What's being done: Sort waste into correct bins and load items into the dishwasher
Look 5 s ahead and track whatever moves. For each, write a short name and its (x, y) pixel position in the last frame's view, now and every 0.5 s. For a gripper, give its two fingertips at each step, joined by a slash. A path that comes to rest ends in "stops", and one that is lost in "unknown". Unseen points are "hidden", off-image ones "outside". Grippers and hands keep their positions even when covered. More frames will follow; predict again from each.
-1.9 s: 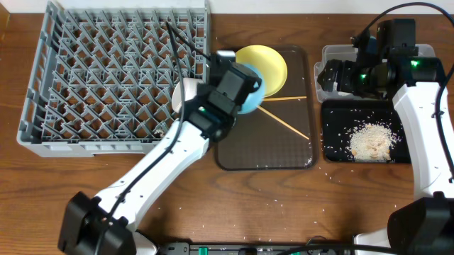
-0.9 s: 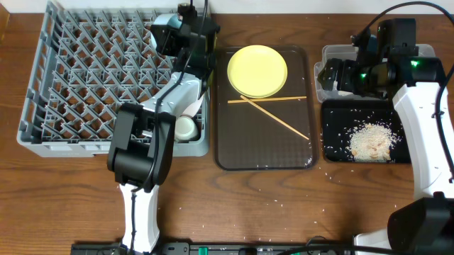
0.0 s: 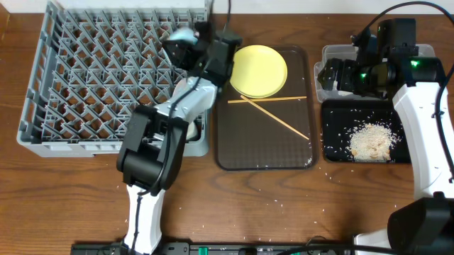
light blue bowl: (182, 45) (183, 57) stops
yellow plate: (258, 72) (258, 72) (258, 72) (258, 72) (258, 72) (258, 72) (260, 72) (262, 76) (262, 79) stops
wooden chopstick: (267, 100) (267, 100) (267, 100) (267, 100) (267, 100) (267, 100) (267, 100) (267, 104) (265, 127) (263, 141) (261, 146)
wooden chopstick: (275, 118) (275, 118) (275, 118) (275, 118) (275, 118) (275, 118) (275, 118) (274, 121) (270, 136) (266, 148) (264, 158)
robot's left gripper: (163, 45)/(167, 46) (166, 45)/(178, 51) (181, 42)/(202, 53) (215, 66)/(237, 67) (225, 82)/(245, 76) (225, 83)/(240, 78) (232, 78)/(233, 78) (231, 77)/(232, 77) (234, 76)/(236, 75) (235, 93)/(246, 88) (235, 103)/(244, 97)

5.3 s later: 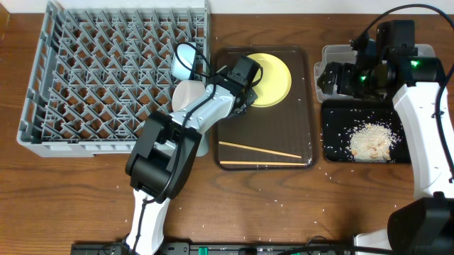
yellow plate: (262, 80) (265, 86) (278, 72) (229, 46) (143, 38) (128, 47) hidden (149, 66) stops
robot's left gripper: (237, 104)/(243, 100) (239, 102)/(240, 101) (245, 83)/(246, 83) (188, 55)/(189, 54) (108, 54)/(109, 53) (95, 56)/(96, 56) (114, 55)/(119, 55) (121, 65)/(146, 66) (191, 91)/(212, 91) (242, 131)/(252, 125) (240, 142)/(247, 134)

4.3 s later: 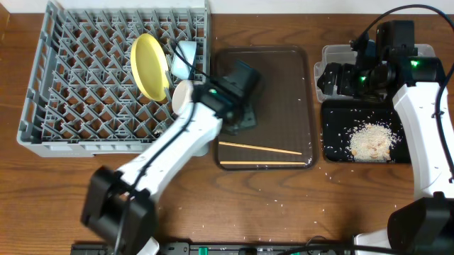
wooden chopstick: (260, 148) (260, 149) (260, 150) (260, 151) (260, 152) (260, 152) (261, 153) (258, 149) (258, 136) (254, 106) hidden
wooden chopstick: (262, 163) (262, 163) (262, 163) (262, 163) (262, 163) (262, 163) (260, 160) (255, 152) (252, 145) (258, 160) (261, 171)
robot's left gripper: (234, 123)/(246, 120) (240, 141)/(248, 134) (238, 145)/(245, 138) (238, 144)/(244, 137) (241, 149)/(250, 141) (239, 152)/(248, 144) (241, 154)/(250, 145) (247, 137)/(248, 136) (252, 123)/(253, 122) (261, 90)/(263, 90) (195, 48)/(197, 48)
robot's right gripper: (319, 83)/(353, 89) (319, 84)/(353, 90) (319, 84)/(353, 90) (319, 84)/(353, 90) (319, 84)/(353, 90) (319, 84)/(353, 90) (319, 81)/(353, 88) (323, 72)/(357, 78) (327, 71)/(361, 78) stops

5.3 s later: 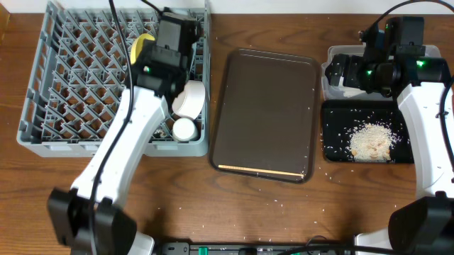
wooden chopstick: (261, 171) (261, 171) (261, 171) (261, 171) (261, 171) (261, 171) (262, 164) (258, 157) (221, 124) (167, 78) (162, 95)
robot's left gripper: (160, 50)/(162, 50) (141, 59)/(169, 61) (191, 101)/(219, 100) (243, 144)/(258, 163) (250, 156)/(257, 178) (255, 152)/(262, 173) (258, 151)/(264, 172) (266, 155)/(266, 156) (247, 105)/(248, 106) (169, 68)/(170, 68) (142, 74)/(170, 74)

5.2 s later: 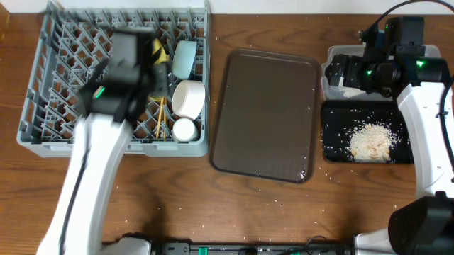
robot's left gripper: (127, 77)/(160, 74) (81, 124)/(129, 117) (67, 147)/(115, 136) (73, 146)/(112, 131) (99, 149)/(133, 138) (108, 153)/(140, 143) stops
robot's right gripper: (327, 71)/(361, 78) (327, 71)/(361, 78) (327, 71)/(361, 78) (327, 71)/(361, 78) (327, 71)/(361, 78) (327, 71)/(361, 78) (327, 71)/(361, 78) (327, 72)/(361, 78) (341, 78)/(381, 80) (341, 133)/(382, 131) (336, 143)/(376, 141)

